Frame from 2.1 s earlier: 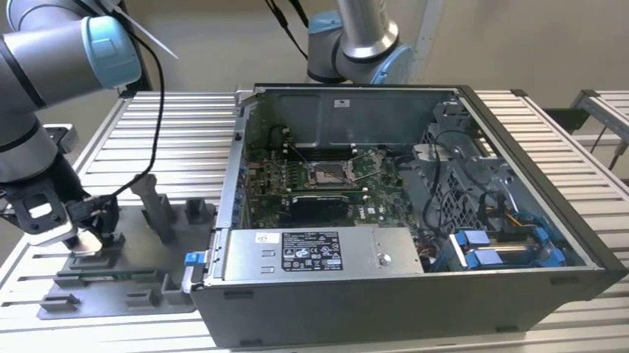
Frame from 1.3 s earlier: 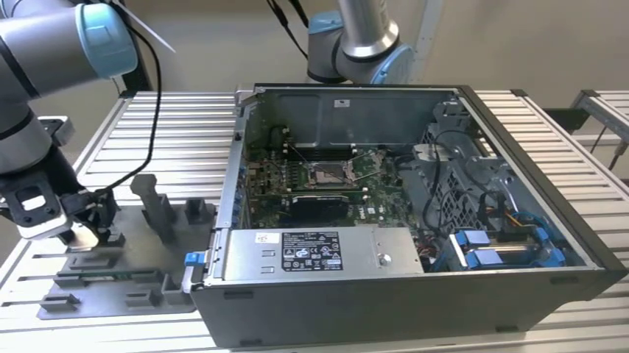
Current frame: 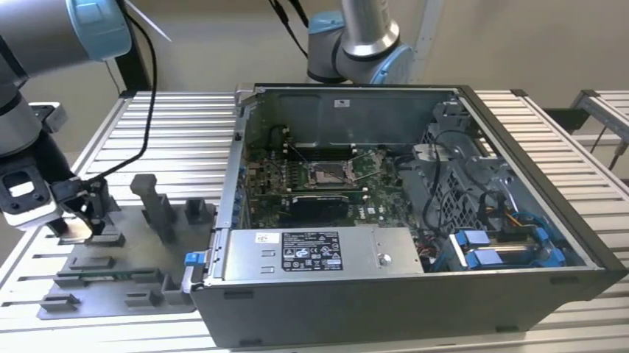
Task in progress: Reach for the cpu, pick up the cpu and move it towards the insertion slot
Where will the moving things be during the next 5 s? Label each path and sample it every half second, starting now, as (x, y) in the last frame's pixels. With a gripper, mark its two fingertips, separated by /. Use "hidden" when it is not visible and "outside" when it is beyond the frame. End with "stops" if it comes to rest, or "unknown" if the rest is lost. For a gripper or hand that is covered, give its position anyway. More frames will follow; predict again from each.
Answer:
square silver CPU: (76, 231) (73, 227) (70, 224) (67, 220) (65, 217) (61, 213) (58, 209) (55, 205) (51, 201) (47, 197) (44, 193)
gripper: (79, 229)/(79, 229) (77, 226)/(77, 226) (74, 223)/(74, 223) (72, 220)/(72, 220) (69, 216)/(69, 216) (66, 212)/(66, 212) (63, 209)/(63, 209) (61, 205)/(61, 205) (58, 201)/(58, 201) (54, 196)/(54, 196) (51, 192)/(51, 192)

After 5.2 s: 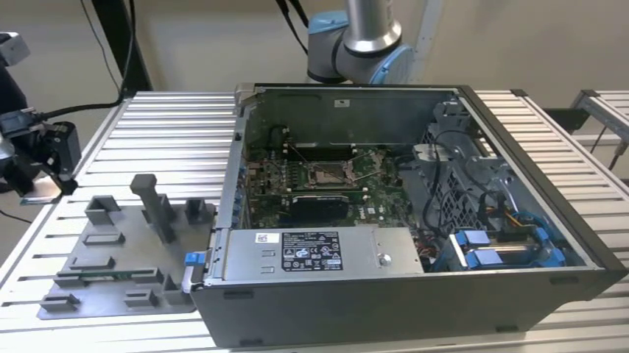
square silver CPU: (42, 191) (38, 186) (33, 181) (29, 176) (22, 168) (17, 160) (11, 153) (7, 147) stops
gripper: (50, 190)/(50, 190) (47, 186)/(47, 186) (44, 182)/(44, 182) (39, 176)/(39, 176) (32, 167)/(32, 167) (25, 157)/(25, 157) (19, 149)/(19, 149) stops

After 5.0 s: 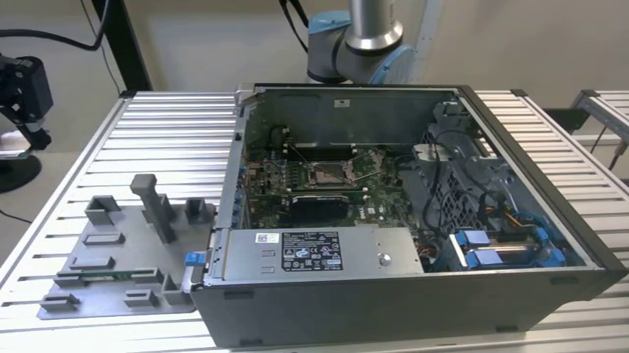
square silver CPU: (10, 145) (17, 145) (26, 144) (37, 143) (49, 142) (60, 142) (73, 141) (81, 140) (91, 139) (98, 139) (104, 139)
gripper: (22, 147)/(22, 147) (29, 146)/(29, 146) (40, 146)/(40, 146) (52, 146)/(52, 146) (63, 145)/(63, 145) (75, 145)/(75, 145) (88, 144)/(88, 144) (100, 144)/(100, 144) (106, 144)/(106, 144) (112, 143)/(112, 143) (119, 143)/(119, 143)

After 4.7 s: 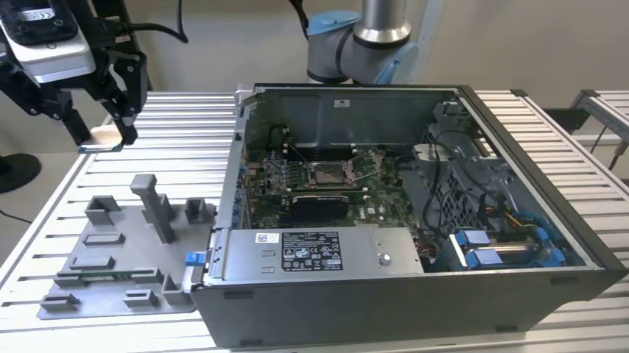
square silver CPU: (101, 139) (106, 139) (114, 138) (125, 138) (135, 138) (145, 137) (156, 137) (168, 137) (179, 136) (189, 136) (199, 136)
gripper: (114, 143)/(114, 143) (122, 143)/(122, 143) (130, 143)/(130, 143) (139, 143)/(139, 143) (149, 143)/(149, 143) (159, 143)/(159, 143) (169, 143)/(169, 143) (180, 143)/(180, 143) (191, 143)/(191, 143) (201, 144)/(201, 144) (211, 144)/(211, 144)

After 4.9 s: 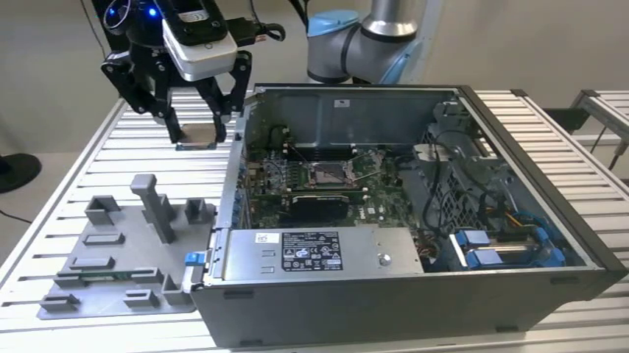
square silver CPU: (197, 136) (209, 136) (221, 135) (230, 135) (241, 135) (250, 135) (260, 134) (270, 134) (280, 134) (289, 134) (298, 133)
gripper: (209, 144)/(209, 144) (219, 144)/(219, 144) (229, 144)/(229, 144) (239, 144)/(239, 144) (249, 144)/(249, 144) (259, 144)/(259, 144) (268, 144)/(268, 144) (277, 144)/(277, 144) (286, 144)/(286, 144) (295, 144)/(295, 144) (302, 144)/(302, 144)

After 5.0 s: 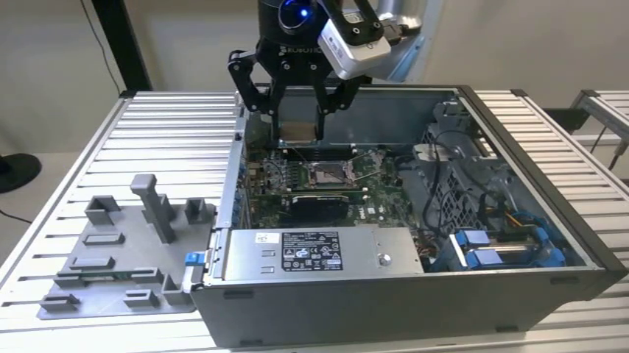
square silver CPU: (298, 133) (309, 133) (321, 132) (332, 132) (344, 131) (348, 131) (350, 131) (353, 131) (355, 130) (354, 125) (352, 119)
gripper: (302, 144)/(302, 144) (310, 144)/(310, 144) (319, 144)/(319, 144) (332, 144)/(332, 144) (346, 144)/(346, 144) (355, 144)/(355, 144) (359, 144)/(359, 144) (359, 144)/(359, 144) (358, 143)/(358, 143) (357, 139)/(357, 139) (355, 132)/(355, 132)

